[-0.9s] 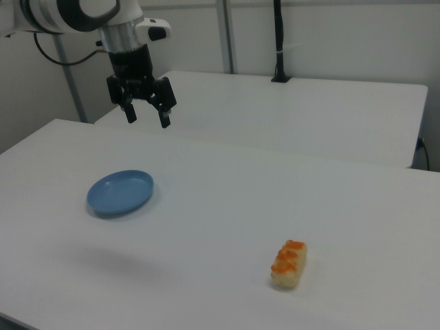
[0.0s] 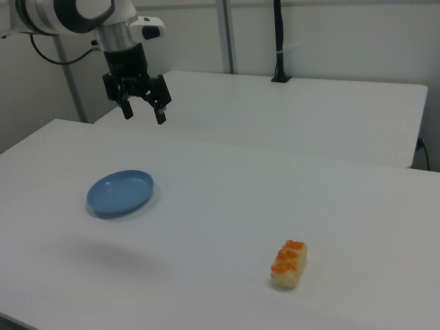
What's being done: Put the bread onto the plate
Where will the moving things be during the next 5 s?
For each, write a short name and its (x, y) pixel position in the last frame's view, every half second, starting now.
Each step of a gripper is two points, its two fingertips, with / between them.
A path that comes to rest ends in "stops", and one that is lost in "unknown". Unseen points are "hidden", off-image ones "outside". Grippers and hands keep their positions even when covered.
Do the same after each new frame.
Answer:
bread with orange topping: (289, 263) (289, 263) (289, 263) (289, 263) (289, 263) (289, 264) (289, 264) (218, 203) (150, 174) (116, 181) (120, 187)
gripper: (164, 123)/(134, 118) (163, 124)/(133, 120) (165, 127)/(132, 125) (177, 145)/(139, 144) (261, 214)/(222, 206) (304, 257)/(270, 248) (306, 269)/(285, 263) (243, 209)/(235, 205) (139, 169)/(135, 166) (119, 186)/(115, 182) (125, 190)/(121, 185)

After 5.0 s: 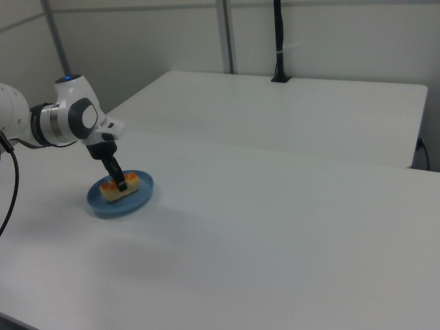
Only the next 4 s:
gripper: (125, 190)/(121, 184) (133, 159)/(123, 147) (139, 153)/(124, 144) (139, 153)/(124, 144) (145, 152)/(127, 145) (180, 122)/(148, 114) (171, 130)/(142, 122) (165, 131)/(138, 123) (167, 130)/(138, 123)

